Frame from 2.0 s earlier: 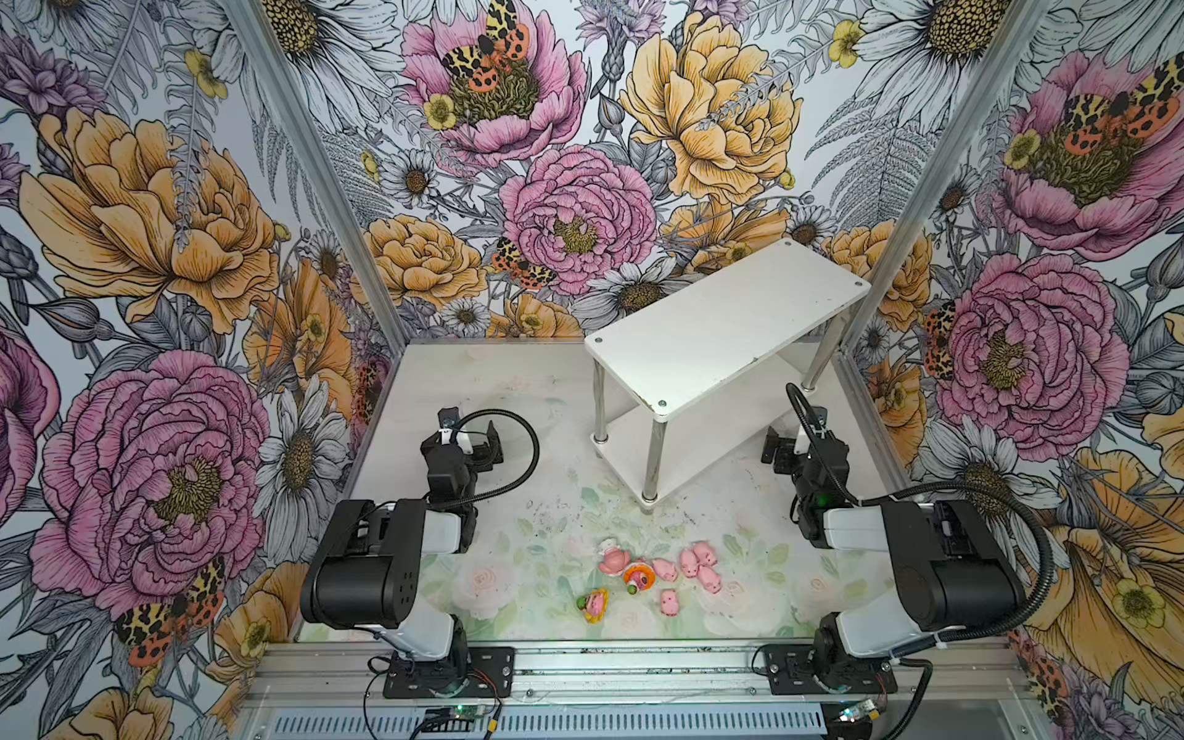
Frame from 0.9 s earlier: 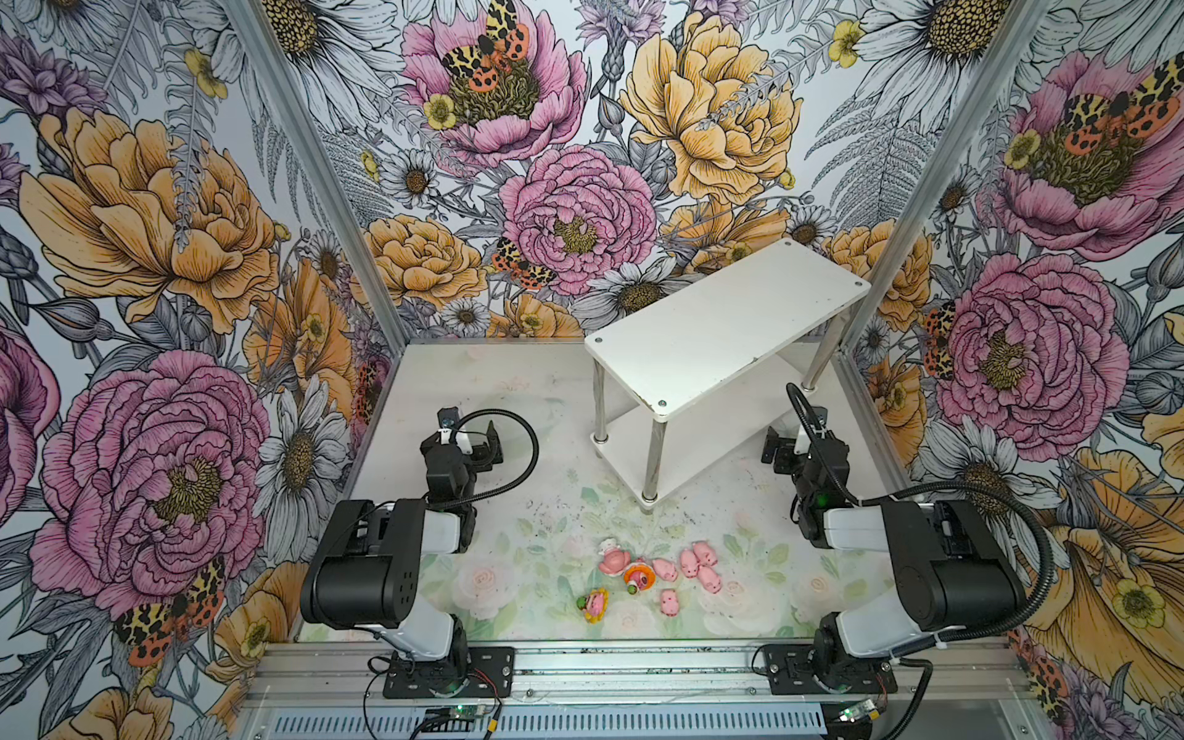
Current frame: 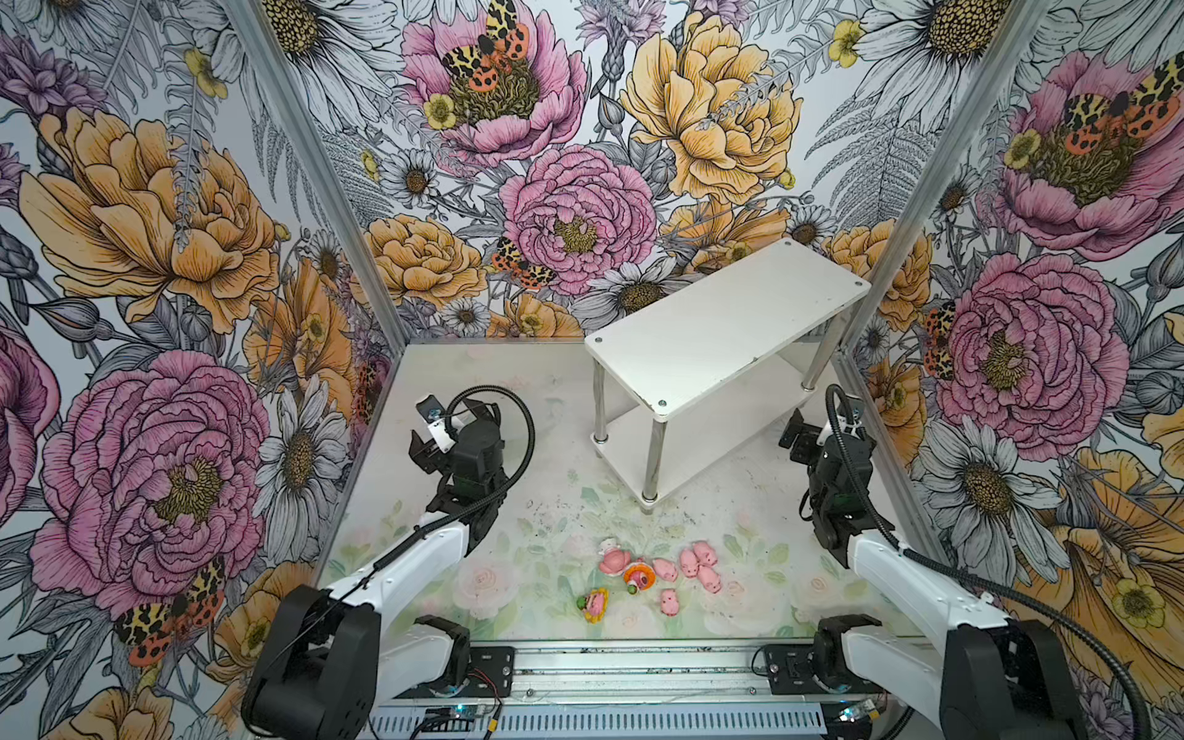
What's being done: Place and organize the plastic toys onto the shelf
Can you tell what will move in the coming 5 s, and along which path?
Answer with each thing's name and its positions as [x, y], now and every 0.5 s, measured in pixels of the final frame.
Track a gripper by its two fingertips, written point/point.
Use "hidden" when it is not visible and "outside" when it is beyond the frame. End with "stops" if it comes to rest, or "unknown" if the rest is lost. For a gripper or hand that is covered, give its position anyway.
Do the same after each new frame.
white two-tier shelf: [718, 361] [718, 361] [718, 361] [718, 361] [718, 361] [713, 348] [684, 342] [642, 346] [623, 351] stops
robot's left gripper: [416, 431]/[462, 400] [439, 437]/[487, 407] [556, 450]/[608, 451] [624, 448]/[673, 459] [644, 441]/[698, 455] [622, 408]/[653, 411] [568, 374]/[576, 373] [518, 380]/[527, 377] [466, 411]/[500, 395] [468, 459]/[516, 438] [509, 462]/[555, 448]
robot's right gripper: [798, 412]/[850, 427] [763, 445]/[810, 452] [733, 465]/[767, 461] [741, 465]/[742, 465] [740, 460]/[741, 460] [744, 445]/[746, 445] [736, 448]/[737, 447] [727, 450]/[729, 450] [654, 525]/[663, 520] [641, 554]/[653, 545] [669, 582]/[684, 570]

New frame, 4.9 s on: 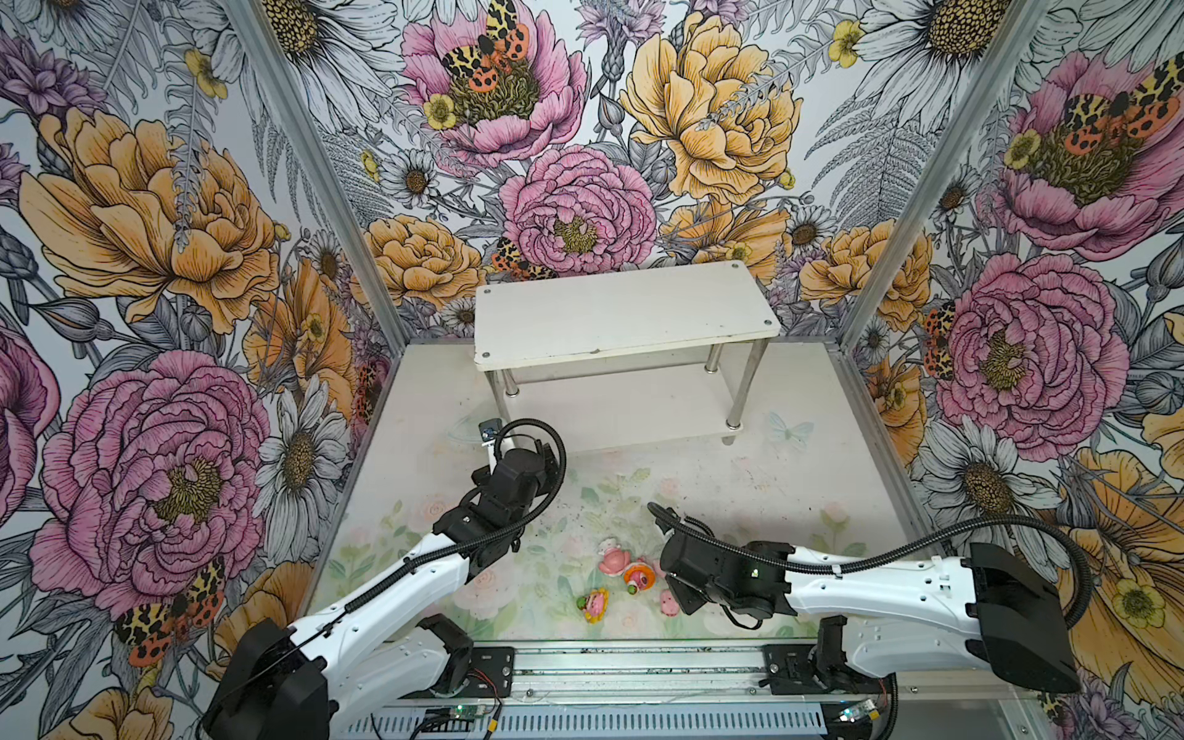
pink and white toy: [612, 557] [612, 557] [599, 542] [597, 536] [595, 530] [592, 522] hidden hidden hidden [600, 495] [604, 469]
orange and pink flower toy: [638, 577] [638, 577] hidden hidden [636, 549] [636, 548] hidden [635, 546] stops
robot's left gripper: [502, 462]/[549, 447] [532, 452]/[577, 440] [536, 442]/[581, 429] [519, 441]/[564, 424] [514, 448]/[553, 433] [499, 466]/[541, 452] [477, 480]/[517, 461] [472, 490]/[511, 468] [476, 493]/[514, 471] [488, 496]/[526, 476] [498, 487]/[538, 467]
robot's right gripper: [669, 577]/[683, 567] [644, 588]/[661, 570] [627, 547]/[648, 532] [608, 562]/[620, 549] [599, 553]/[602, 550] [594, 514]/[599, 509] [584, 541]/[604, 507] [583, 515]/[598, 491] [577, 524]/[588, 509] [588, 500]/[600, 491] [587, 460]/[597, 453]

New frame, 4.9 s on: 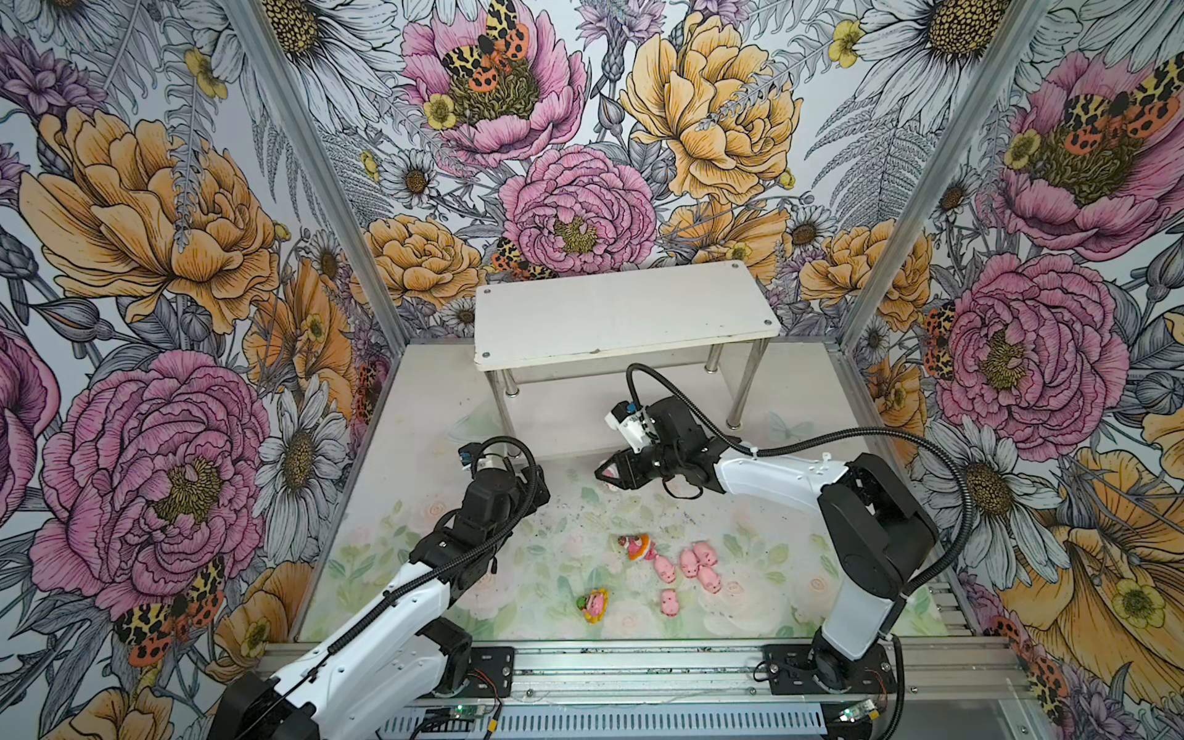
pink and white toy: [610, 472] [580, 460] [550, 448] [545, 437] stops
robot's left gripper: [500, 488]/[540, 469] [474, 491]/[514, 468] [463, 499]/[503, 474] stops
robot's right gripper: [596, 474]/[608, 468] [548, 440]/[557, 428] [533, 456]/[539, 442] [534, 444]/[540, 430] [534, 448]/[545, 425] [539, 445]/[551, 424] [551, 443]/[562, 426] [556, 442]/[566, 426] [548, 440]/[559, 424] stops

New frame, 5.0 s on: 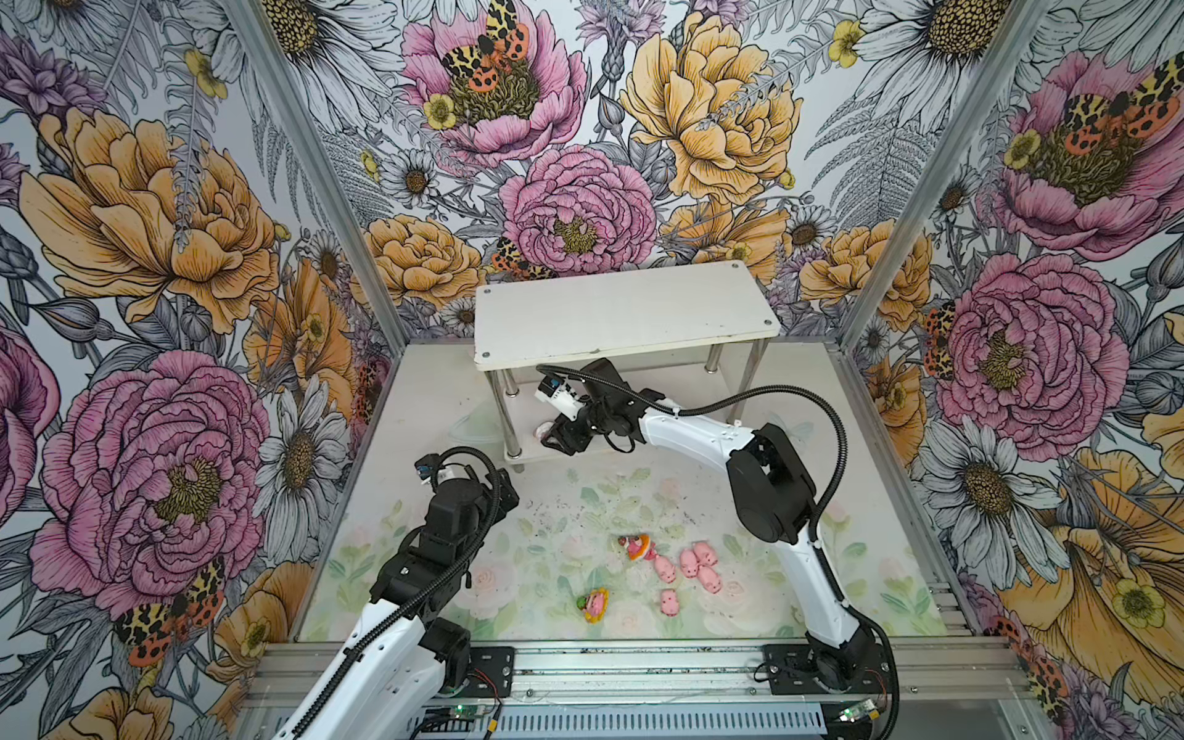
yellow and pink flower toy: [594, 603] [594, 603] [594, 603] [594, 603] [594, 603] [594, 603] [594, 603] [594, 603] [593, 600] [595, 586] [599, 566]
robot's left gripper: [463, 498]/[504, 472] [462, 497]/[504, 471] [464, 498]/[503, 473] [492, 512]/[533, 494] [493, 517]/[534, 500] [483, 513]/[525, 493] [479, 506]/[520, 483] stops
robot's right gripper: [544, 440]/[558, 421] [551, 450]/[571, 427] [580, 487]/[600, 462] [591, 595]/[612, 560] [591, 625]/[617, 594] [580, 592]/[593, 580] [572, 564]/[591, 540] [599, 617]/[624, 590] [593, 624]/[614, 602] [607, 590]/[624, 575] [619, 575]/[640, 556]

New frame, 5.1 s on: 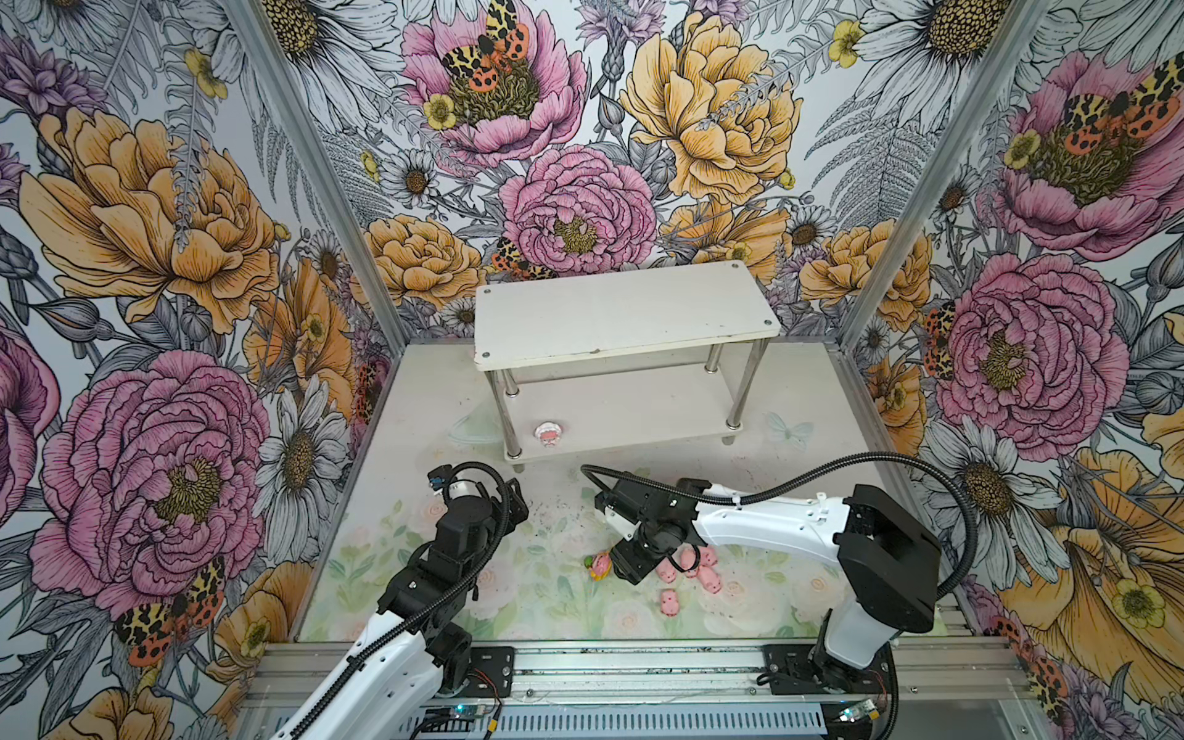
robot's right gripper: [618, 574]/[638, 555] [594, 586]/[618, 572] [574, 571]/[595, 560] [582, 564]/[597, 555] [593, 559]/[603, 546] [606, 505]/[610, 487] [609, 454]/[610, 437] [607, 448]/[606, 431] [609, 446]/[607, 430] [611, 445]/[608, 429] [619, 436]/[617, 420]

